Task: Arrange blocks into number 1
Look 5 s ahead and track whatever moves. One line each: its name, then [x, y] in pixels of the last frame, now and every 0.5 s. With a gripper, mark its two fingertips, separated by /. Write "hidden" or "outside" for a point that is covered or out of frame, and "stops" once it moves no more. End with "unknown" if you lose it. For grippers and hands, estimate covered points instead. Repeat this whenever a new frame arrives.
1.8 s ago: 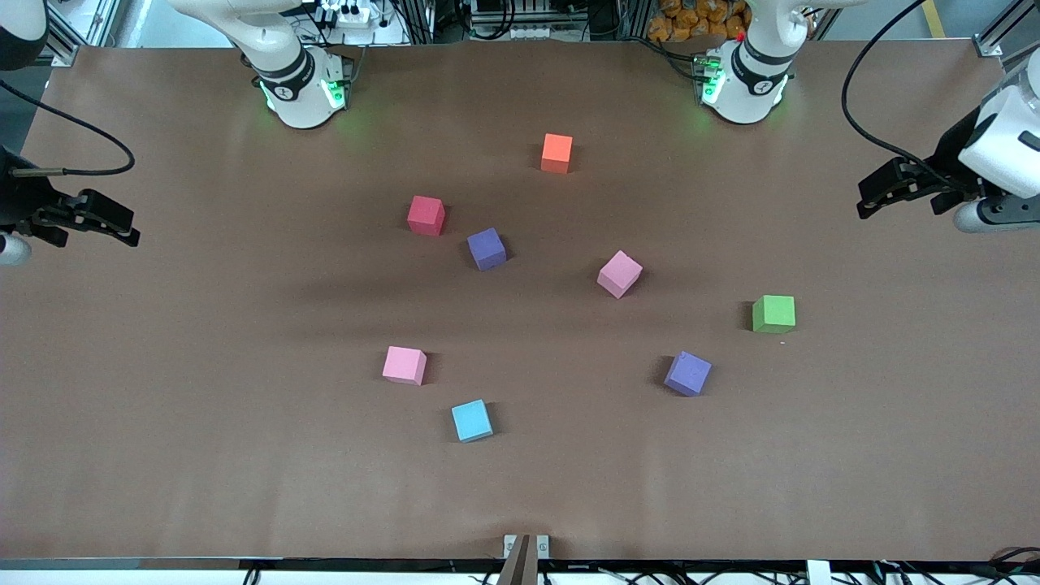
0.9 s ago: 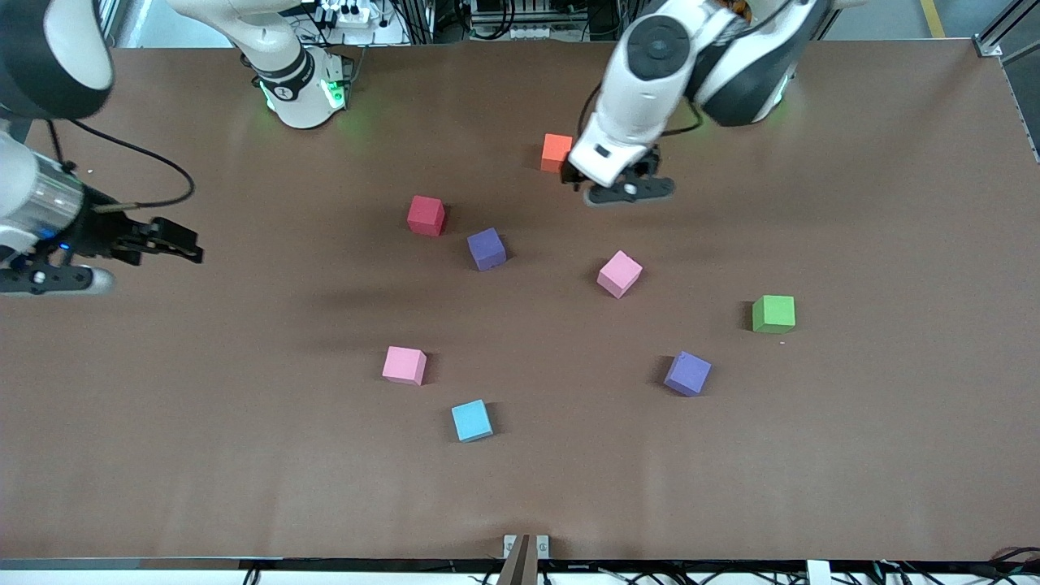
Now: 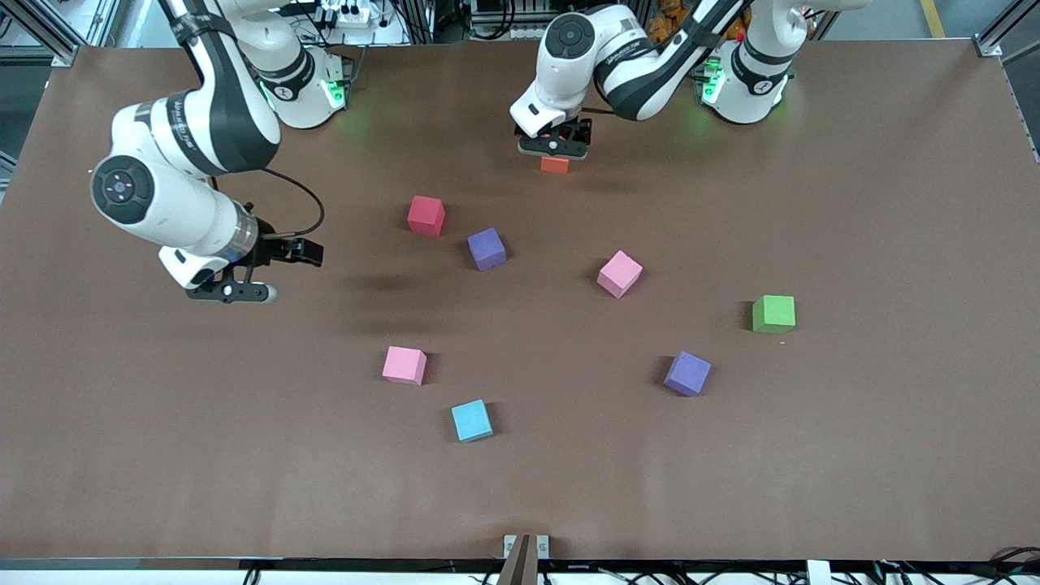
orange cube: [556, 153] [556, 153] [556, 153] [556, 153] [552, 148] [545, 140] [538, 138] [535, 140] [535, 140] hidden [535, 140]
red cube: [426, 215] [426, 215] [426, 215] [426, 215] [426, 215] [426, 215] [426, 215] [426, 215] [426, 215] [430, 213] [455, 198]
robot's left gripper: [529, 142]/[570, 147] [531, 141]/[570, 147] [533, 142]/[572, 148] [539, 149]/[576, 155] [541, 151]/[565, 152] [532, 140]/[556, 141] [524, 139]/[548, 140] [522, 143]/[546, 144] [516, 151]/[554, 153] [528, 185]/[568, 182] [566, 243]/[606, 233]
robot's right gripper: [270, 260]/[317, 261] [291, 248]/[337, 248] [305, 243]/[351, 242] [320, 238]/[364, 238] [333, 236]/[376, 237] [337, 232]/[379, 233] [367, 217]/[408, 222] [402, 209]/[440, 215] [404, 208]/[441, 213] [411, 213]/[436, 217] [450, 194]/[475, 198]

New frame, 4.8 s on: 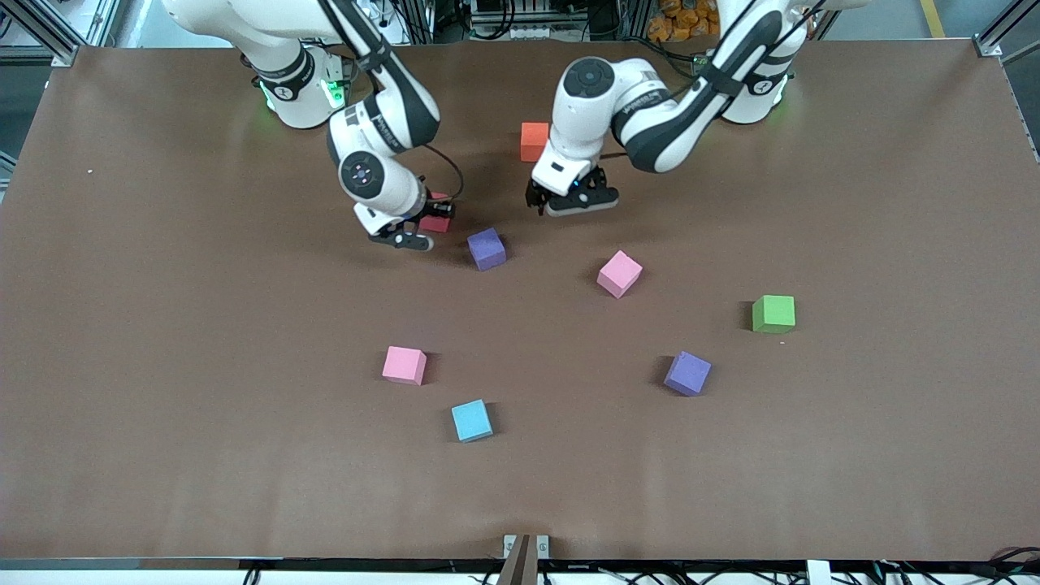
red cube: [436, 211] [475, 185] [508, 171] [535, 166] [535, 167] [535, 167] [535, 167] [535, 167] [535, 167] [535, 167] hidden
pink cube: [619, 273] [619, 273] [619, 273] [619, 273] [619, 273] [612, 270] [590, 263] [563, 240] [543, 213] hidden hidden
robot's left gripper: [540, 211]/[581, 204] [597, 276]/[636, 260] [606, 290]/[639, 268] [610, 284]/[642, 260] [610, 287]/[641, 262] [607, 285]/[634, 263] [599, 285]/[620, 268] [545, 236]/[570, 228] [531, 211]/[558, 210] [524, 198]/[549, 198] [520, 191]/[546, 191]
robot's right gripper: [420, 209]/[445, 213] [467, 185]/[492, 187] [498, 169]/[524, 170] [521, 166]/[546, 167] [518, 167]/[553, 168] [492, 178]/[532, 181] [432, 221]/[474, 226] [394, 261]/[436, 266] [389, 271]/[431, 276] [392, 271]/[434, 276] [399, 267]/[441, 271]

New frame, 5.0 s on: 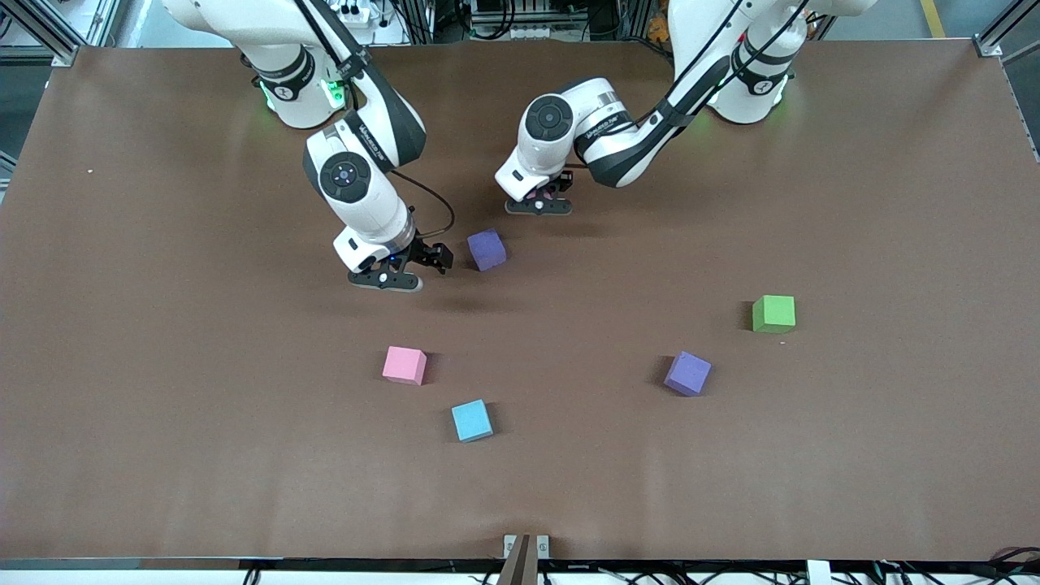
purple cube: [486, 249] [486, 249] [486, 249] [486, 249] [486, 249] [486, 249] [489, 249] [507, 239] [528, 222] stops
robot's left gripper: [520, 190]/[546, 191] [522, 188]/[547, 189] [515, 189]/[554, 190] [536, 222]/[577, 217] [621, 287]/[663, 270] [726, 327]/[772, 314] [760, 351]/[804, 334] [708, 384]/[741, 353] [697, 394]/[723, 358] [682, 392]/[707, 357] [678, 393]/[699, 362]
robot's right gripper: [399, 266]/[441, 270] [405, 263]/[447, 265] [410, 259]/[453, 260] [429, 255]/[471, 252] [452, 251]/[492, 245] [470, 250]/[510, 241] [472, 249]/[507, 241] [492, 240]/[516, 237] [518, 218]/[543, 216] [521, 217]/[546, 215] [505, 226]/[546, 225]

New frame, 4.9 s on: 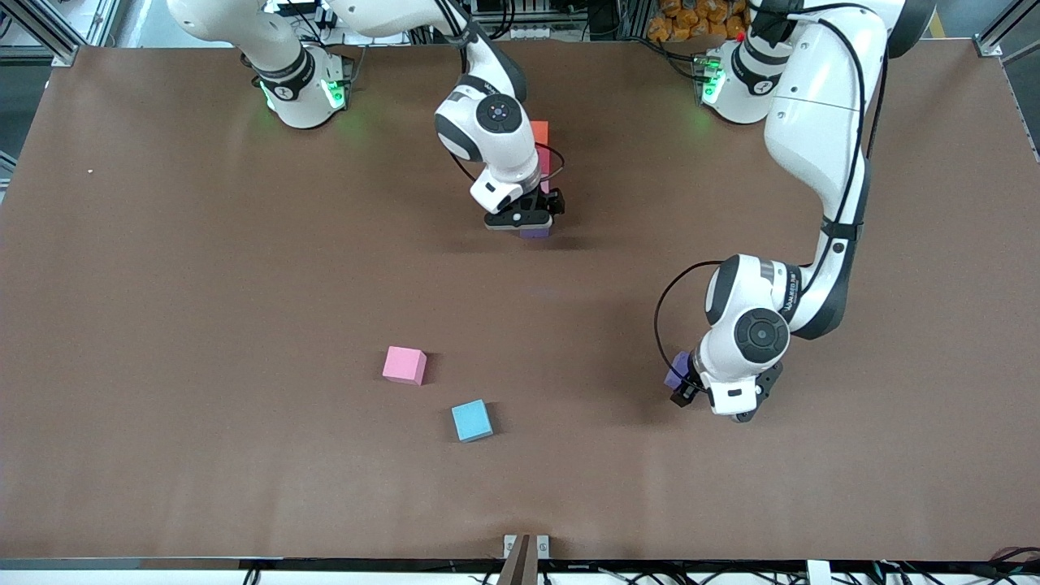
purple cube: [687, 374] [674, 373] [599, 334] [538, 276] [536, 257] [535, 247] [534, 245] [532, 243] [531, 242] hidden [531, 242]
robot's left gripper: [679, 393]/[701, 360] [664, 386]/[684, 366] [588, 341]/[614, 327] [533, 275]/[561, 269] [521, 246]/[548, 244] [523, 245]/[550, 243] [520, 243]/[546, 243] [522, 244]/[548, 244] [517, 243]/[548, 244] [504, 253]/[546, 254] [579, 298]/[629, 289]
robot's right gripper: [511, 222]/[551, 220] [464, 242]/[506, 245] [379, 276]/[423, 282] [267, 272]/[321, 278] [154, 275]/[216, 275] [90, 254]/[158, 254] [63, 245]/[132, 246] [63, 244]/[133, 244] [71, 245]/[139, 244] [74, 245]/[142, 244] [63, 239]/[130, 240]

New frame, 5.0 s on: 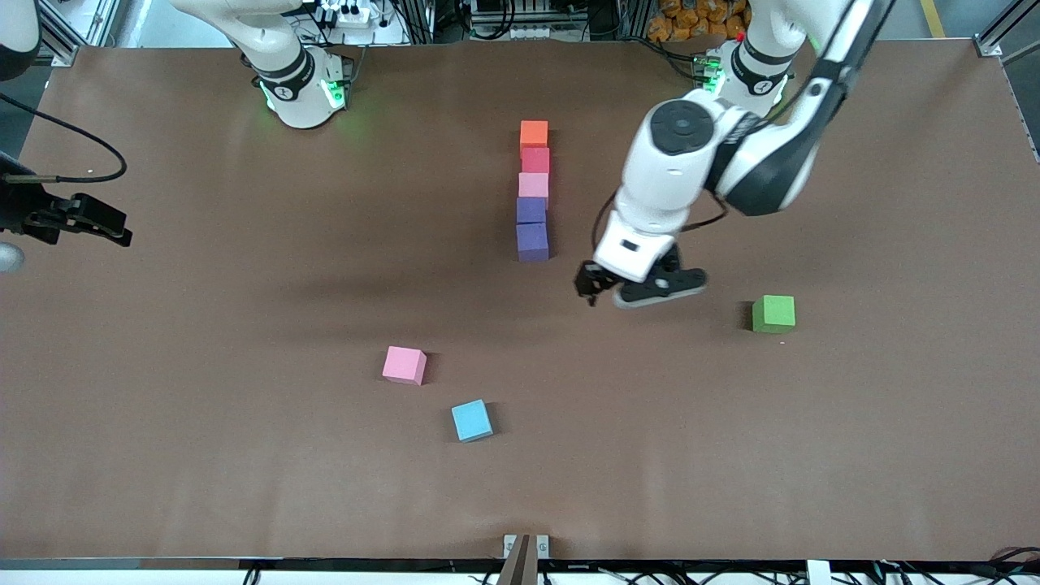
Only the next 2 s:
robot's left gripper: [591, 303]/[641, 292] [701, 328]/[752, 312] [792, 307]/[851, 290] [836, 255]/[900, 241] [850, 237]/[917, 229]

